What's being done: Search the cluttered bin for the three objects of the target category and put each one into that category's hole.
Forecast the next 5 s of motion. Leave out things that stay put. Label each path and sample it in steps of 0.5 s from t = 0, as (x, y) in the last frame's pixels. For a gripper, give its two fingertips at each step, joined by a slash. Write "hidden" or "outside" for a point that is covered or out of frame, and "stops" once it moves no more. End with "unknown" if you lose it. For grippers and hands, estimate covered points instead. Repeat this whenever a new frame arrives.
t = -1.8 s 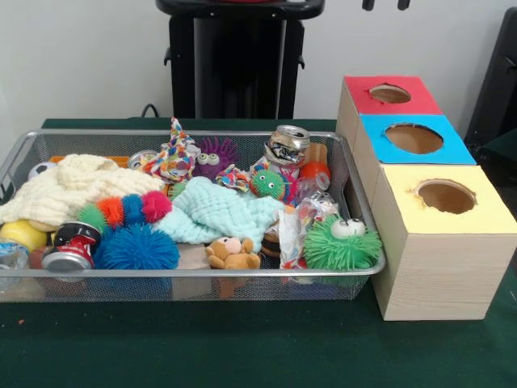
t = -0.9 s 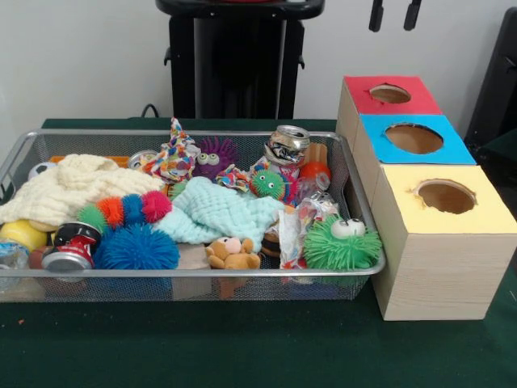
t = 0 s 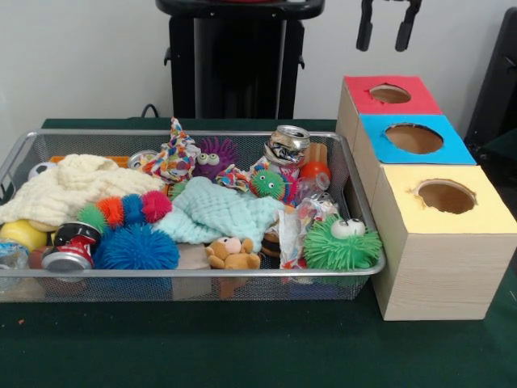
robot gripper: (362, 49)/(401, 50) (325, 83)/(367, 85) (300, 126)/(343, 128) (291, 162)/(332, 164) (288, 176)/(328, 178) (283, 181)/(322, 182) (277, 185)/(314, 184) (289, 181)/(325, 178) (298, 179)/(333, 175) (299, 183)/(333, 181) (296, 187)/(330, 185)

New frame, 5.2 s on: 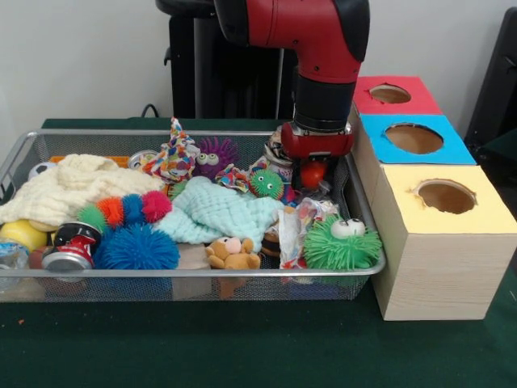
crushed clear plastic bottle: (306, 198) (306, 201) (307, 200) (310, 197) (311, 197) (313, 193) (314, 191) (319, 187) (326, 177) (337, 156) (361, 133)
robot gripper: (295, 189)/(329, 187) (299, 190)/(315, 189) (301, 189)/(317, 188) (308, 186)/(320, 185) (310, 185)/(323, 184) (313, 179)/(326, 179) (316, 177)/(329, 177) (321, 171)/(334, 172) (329, 159)/(342, 160) (339, 138)/(353, 139) (364, 115)/(378, 116)

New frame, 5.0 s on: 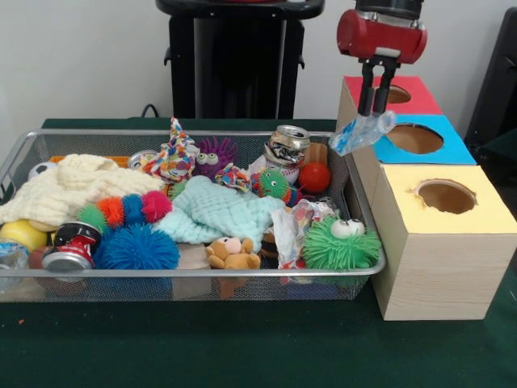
crushed clear plastic bottle: (361, 133) (384, 110) (396, 99) (407, 99) (407, 106) (401, 111) (410, 108) (417, 106) (416, 108) stops
robot gripper: (364, 115)/(378, 116) (384, 93)/(399, 94) (397, 81)/(411, 82) (408, 82)/(422, 82) (409, 88)/(422, 89) (403, 93)/(417, 94) (412, 91)/(425, 92) (420, 89)/(433, 89) (419, 92)/(432, 93) (415, 97)/(428, 98) (420, 97)/(433, 98)

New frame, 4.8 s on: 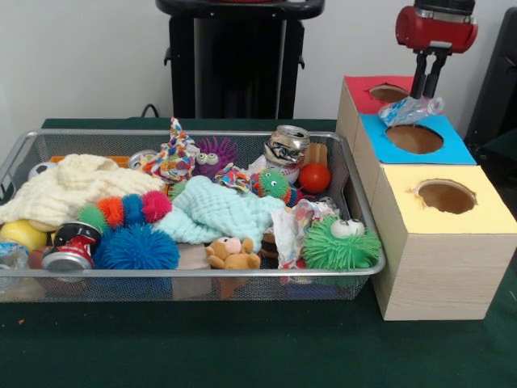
crushed clear plastic bottle: (410, 112) (421, 112) (428, 123) (433, 131) (432, 133) (432, 133) (431, 133) (424, 135) stops
robot gripper: (415, 98)/(427, 99) (427, 97)/(440, 98) (436, 108)/(449, 108) (440, 115)/(460, 117) (438, 118)/(471, 122) (435, 116)/(469, 120) (429, 114)/(463, 118) (413, 124)/(448, 127) (410, 126)/(444, 129) (415, 121)/(450, 124) (423, 115)/(454, 118)

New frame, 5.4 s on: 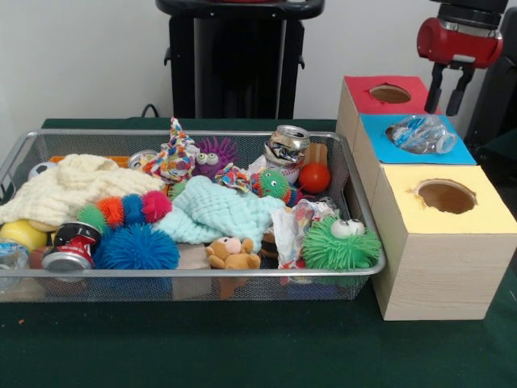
robot gripper: (429, 112)/(451, 115) (434, 112)/(445, 114) (425, 117)/(437, 118) (403, 134)/(414, 136) (396, 143)/(407, 145) (412, 130)/(423, 133) (404, 121)/(414, 123) (336, 129)/(347, 132) (274, 130)/(286, 134) (220, 135)/(232, 140) (159, 147)/(173, 152)

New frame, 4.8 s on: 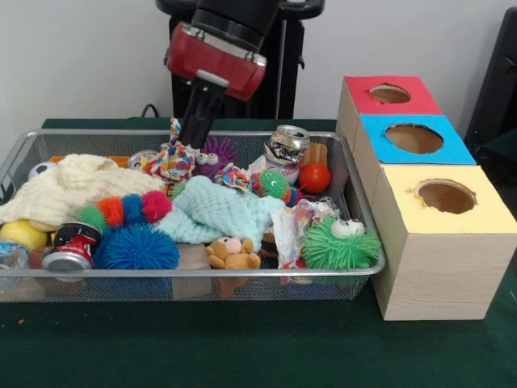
crushed red and black can: (72, 249) (72, 249) (72, 249) (72, 249) (72, 249) (72, 249) (72, 249) (72, 249) (82, 251) (85, 251) (84, 254)
robot gripper: (183, 142)/(196, 147) (124, 154)/(137, 159) (90, 169)/(104, 174) (56, 174)/(102, 190) (40, 188)/(86, 205) (1, 203)/(37, 219) (0, 212)/(5, 229) (0, 233)/(22, 249) (0, 245)/(43, 260) (0, 261)/(44, 274) (0, 266)/(42, 278)

